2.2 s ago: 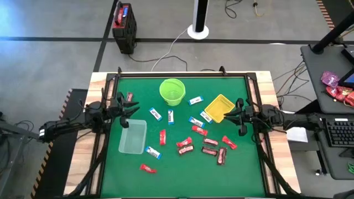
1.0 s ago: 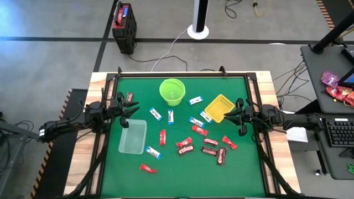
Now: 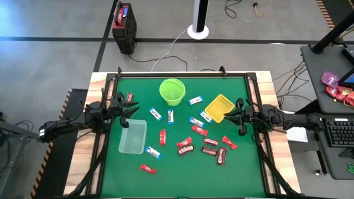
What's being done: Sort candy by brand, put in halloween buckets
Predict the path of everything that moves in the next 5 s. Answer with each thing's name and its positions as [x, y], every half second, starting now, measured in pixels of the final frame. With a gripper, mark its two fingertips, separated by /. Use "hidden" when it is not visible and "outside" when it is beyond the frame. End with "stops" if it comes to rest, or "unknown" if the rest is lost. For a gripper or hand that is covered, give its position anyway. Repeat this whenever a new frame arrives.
brown candy bar: [129, 98] [129, 98] [129, 98] [129, 98] [129, 98] [129, 98] [129, 99] [128, 99] hidden hidden [167, 83]
robot's left gripper: [139, 103]/[140, 107] [139, 103]/[140, 107] [133, 92]/[134, 93] [132, 91]/[132, 92] [141, 96]/[141, 97] [123, 100]/[126, 101] [123, 95]/[129, 97] [126, 97]/[130, 99] [128, 99]/[128, 99] [148, 83]/[148, 83] [172, 86]/[172, 86]
robot's right gripper: [222, 118]/[222, 117] [223, 114]/[223, 113] [220, 115]/[220, 114] [218, 114]/[218, 113] [216, 111]/[216, 110] [211, 111]/[211, 110] stops

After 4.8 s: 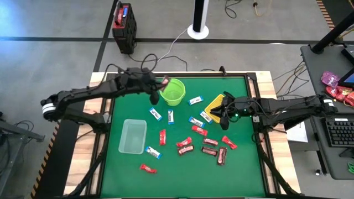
brown candy bar: [164, 83] [172, 83] [172, 90] [172, 96] stops
robot's left gripper: [166, 85]/[166, 85] [173, 84]/[173, 85] [171, 82]/[174, 87] [169, 96]/[171, 102] [157, 100]/[159, 105] [149, 95]/[152, 101] [149, 97]/[152, 102] [150, 97]/[152, 103] [151, 97]/[153, 103] [153, 101]/[155, 106] [162, 113]/[163, 119]
robot's right gripper: [210, 112]/[210, 111] [210, 112]/[210, 111] [210, 112]/[210, 111] [207, 111]/[208, 110] [198, 115]/[199, 112] [190, 123]/[192, 116] [191, 122]/[194, 116] [191, 122]/[192, 119] [190, 120]/[190, 120] stops

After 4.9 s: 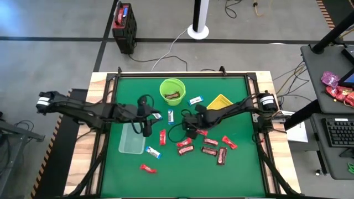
blue and white candy bar: hidden hidden [186, 126] [185, 126] [184, 127] [185, 126] [185, 125] [185, 125] [192, 120] [198, 115] [205, 110]
robot's left gripper: [161, 113]/[162, 118] [164, 115]/[165, 121] [166, 116]/[167, 122] [175, 126]/[175, 128] [181, 131]/[181, 131] [179, 130]/[179, 130] [179, 129]/[179, 129] [180, 130]/[180, 130] [180, 129]/[180, 129] [180, 127]/[180, 127] [173, 121]/[173, 121]
robot's right gripper: [190, 121]/[190, 121] [191, 119]/[191, 118] [182, 125]/[182, 125] [197, 119]/[197, 119] [192, 123]/[193, 121] [189, 123]/[192, 119] [188, 123]/[190, 118] [189, 121]/[191, 116] [188, 126]/[190, 122] [190, 124]/[190, 124] [211, 109]/[211, 108]

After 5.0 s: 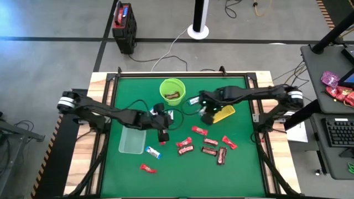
robot's left gripper: [173, 121]/[173, 121] [171, 120]/[171, 120] [169, 121]/[169, 121] [163, 137]/[163, 137] [162, 132]/[164, 135] [162, 131]/[164, 134] [166, 133]/[166, 133] [162, 136]/[163, 139] [163, 134]/[162, 141] [164, 136]/[164, 136] [151, 134]/[151, 135]
robot's right gripper: [209, 111]/[209, 110] [218, 109]/[221, 105] [206, 113]/[209, 108] [203, 117]/[206, 111] [202, 117]/[204, 111] [202, 117]/[204, 112] stops

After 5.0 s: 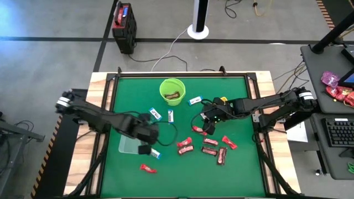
brown candy bar: [209, 151] [209, 151] [209, 151] [209, 151] [209, 151] [202, 137] [187, 97] [178, 87] [174, 90] stops
robot's left gripper: [151, 134]/[151, 135] [136, 133]/[137, 135] [142, 128]/[143, 133] [154, 124]/[155, 129] [154, 122]/[155, 128] [156, 122]/[157, 128] [161, 123]/[162, 129] [161, 123]/[161, 129] [159, 118]/[158, 123] [158, 115]/[157, 120] [158, 114]/[156, 118]
robot's right gripper: [202, 120]/[204, 114] [200, 121]/[202, 116] [204, 139]/[205, 133] [212, 156]/[214, 150] [212, 155]/[213, 151] [203, 143]/[204, 141] [182, 95]/[183, 93] [175, 88]/[176, 87] [170, 88]/[173, 84] [182, 93]/[185, 86] [190, 98]/[192, 91]

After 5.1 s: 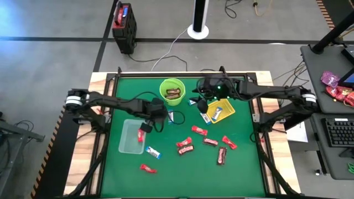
robot's left gripper: [158, 114]/[156, 118] [160, 114]/[158, 118] [159, 113]/[157, 117] [150, 101]/[149, 106] [152, 98]/[152, 101] [156, 109]/[156, 109] [157, 114]/[157, 114] [158, 115]/[158, 115] [160, 118]/[160, 118] [161, 118]/[161, 118] [165, 133]/[165, 133]
robot's right gripper: [190, 98]/[192, 92] [190, 99]/[192, 92] [190, 99]/[192, 92] [190, 99]/[193, 93] [191, 102]/[193, 96] [192, 105]/[194, 99] [192, 105]/[194, 99] [192, 106]/[194, 99] [192, 106]/[193, 99] [192, 108]/[193, 101] [191, 112]/[193, 106]

